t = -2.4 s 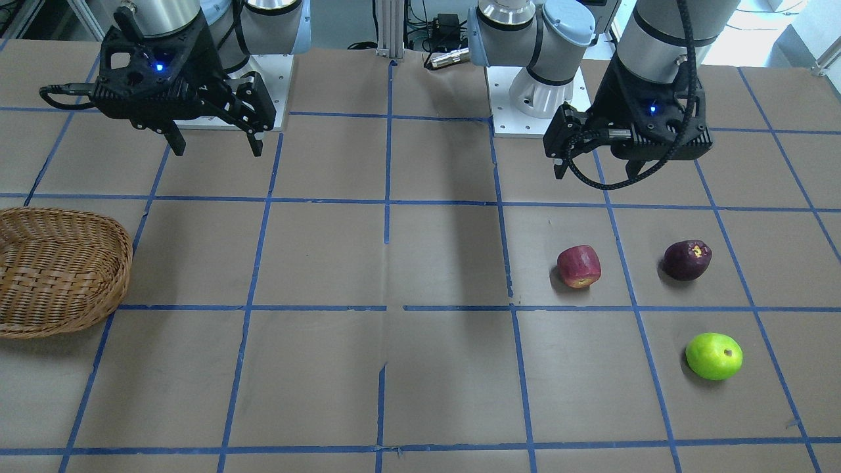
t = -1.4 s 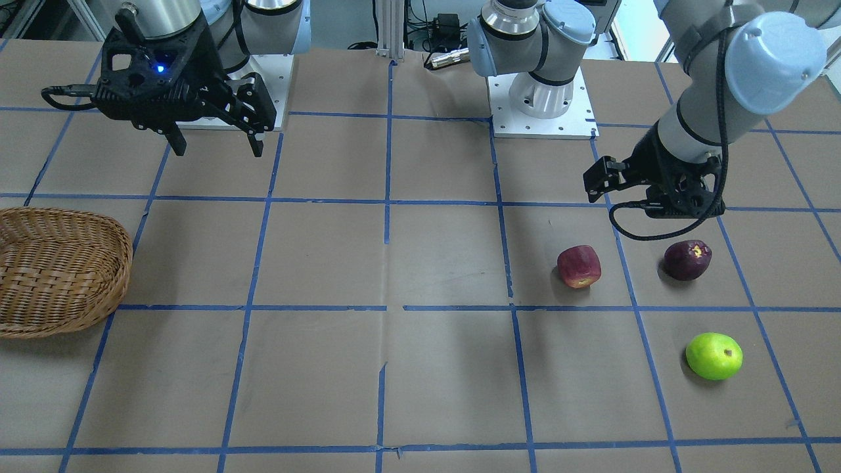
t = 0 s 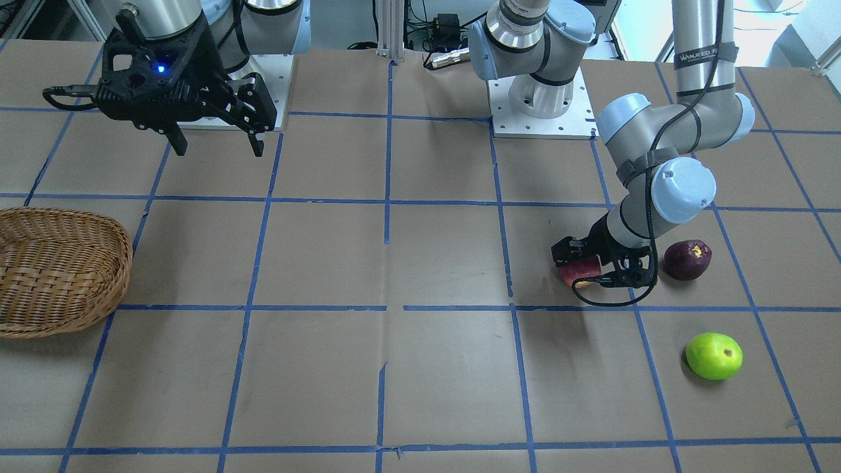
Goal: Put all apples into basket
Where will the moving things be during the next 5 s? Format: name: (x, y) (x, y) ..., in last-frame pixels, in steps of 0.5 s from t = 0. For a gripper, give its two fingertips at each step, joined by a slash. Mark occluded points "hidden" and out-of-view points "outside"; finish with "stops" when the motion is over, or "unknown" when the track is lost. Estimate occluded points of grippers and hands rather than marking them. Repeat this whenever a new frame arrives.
red apple: (578, 267) (580, 272) (494, 282) (442, 292) (412, 301) (382, 311) (377, 313) (377, 313) (377, 313) (367, 312) (250, 298)
robot's left gripper: (598, 262)/(557, 264) (594, 270)/(559, 272) (519, 278)/(481, 281) (420, 296)/(379, 298) (398, 312)/(355, 313) (449, 313)/(399, 315) (601, 284)/(550, 287) (716, 248)/(668, 251) (732, 241)/(690, 241) (719, 253)/(679, 252) (704, 256)/(667, 254)
robot's right gripper: (259, 153)/(189, 152) (259, 153)/(189, 152) (259, 153)/(189, 152) (259, 153)/(189, 152) (258, 153)/(188, 152) (259, 155)/(189, 154) (308, 228)/(244, 226) (386, 293)/(330, 290) (405, 304)/(357, 301) (403, 309)/(358, 307) (373, 311)/(332, 308)

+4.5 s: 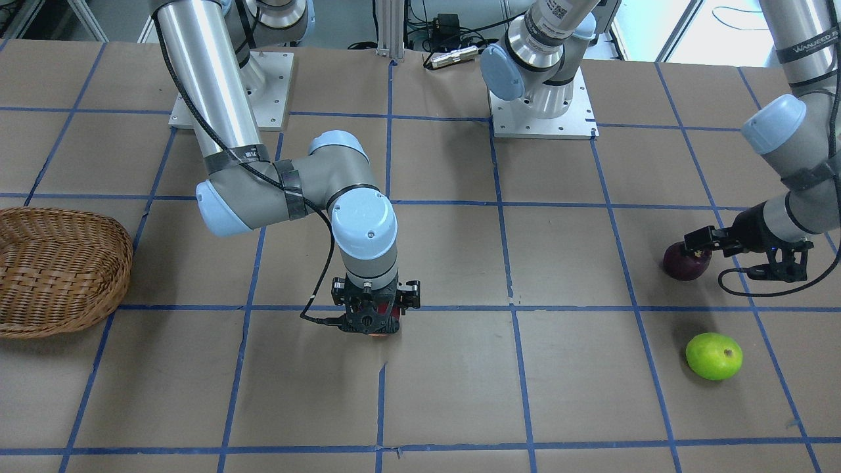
red apple: (377, 313) (259, 299) (141, 286) (35, 274) (8, 273) (0, 272) stops
dark purple apple: (686, 260) (684, 263) (682, 266) (665, 271) (535, 299) (427, 306) (411, 315) (406, 318) (406, 318) (406, 318) hidden
robot's left gripper: (720, 253)/(680, 252) (705, 256)/(668, 254) (702, 257)/(668, 255) (688, 266)/(656, 264) (565, 294)/(529, 294) (445, 296)/(407, 298) (426, 305)/(380, 308) (517, 309)/(466, 312) (663, 307)/(614, 304) (741, 330)/(690, 322) (755, 359)/(704, 349)
robot's right gripper: (403, 309)/(357, 307) (381, 311)/(340, 308) (221, 297)/(174, 294) (64, 266)/(16, 268) (7, 262)/outside (3, 267)/outside (22, 245)/outside (139, 247)/(82, 259) (267, 282)/(212, 287) (388, 299)/(334, 296) (427, 306)/(377, 301)

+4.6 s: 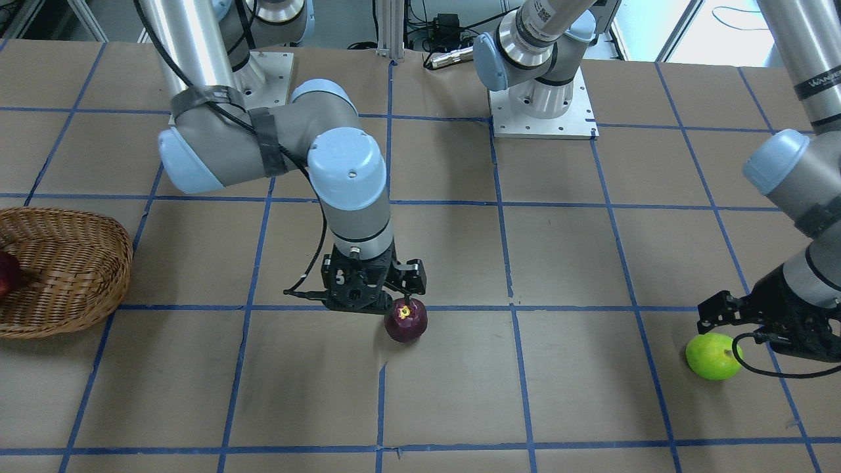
dark purple apple: (406, 318) hidden hidden hidden (219, 309) (164, 297) (84, 280) (34, 269) stops
green apple: (714, 356) (714, 356) (714, 356) (679, 351) (629, 343) (548, 332) (452, 319) (393, 311) stops
robot's left gripper: (751, 338)/(699, 330) (753, 360)/(703, 351) (739, 358)/(693, 349) (733, 359)/(691, 352) (678, 343)/(637, 342) (520, 320)/(476, 324) (429, 304)/(387, 311) (420, 306)/(374, 316) (493, 289)/(439, 295) (604, 204)/(542, 204) (628, 168)/(564, 170)
robot's right gripper: (404, 299)/(351, 296) (428, 310)/(379, 305) (429, 323)/(382, 318) (422, 323)/(381, 320) (307, 313)/(259, 311) (139, 284)/(90, 287) (63, 269)/(16, 274) (55, 268)/(0, 274) (80, 257)/(22, 266) (198, 283)/(139, 290) (359, 310)/(307, 305)

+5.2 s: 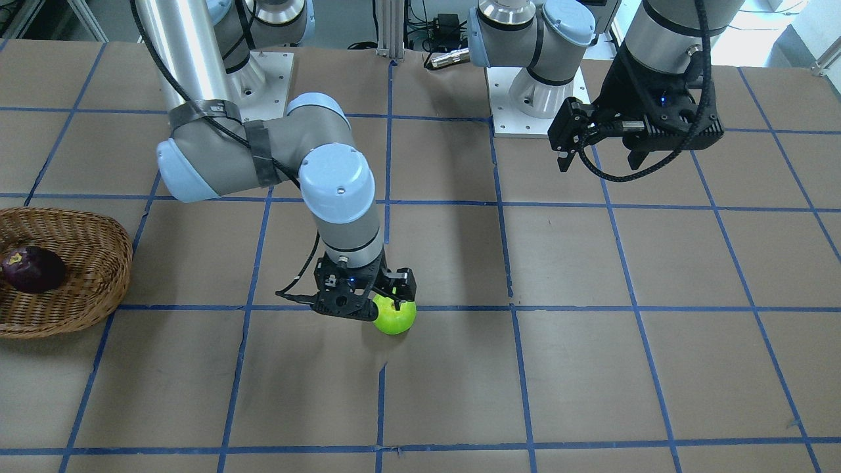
dark purple apple: (34, 269) (34, 269) (34, 269) (33, 270) (31, 270) (28, 271) (22, 269) stops
green apple: (393, 311) (393, 311) (393, 311) (342, 305) (217, 288) (93, 272) (68, 259) (66, 248) (72, 249) stops
robot's right gripper: (392, 305)/(342, 299) (417, 305)/(370, 298) (417, 315)/(373, 310) (392, 312)/(346, 310) (233, 304)/(180, 307) (113, 276)/(61, 284) (90, 253)/(41, 261) (84, 249)/(30, 257) (86, 228)/(28, 239) (162, 179)/(96, 181) (235, 155)/(167, 152)

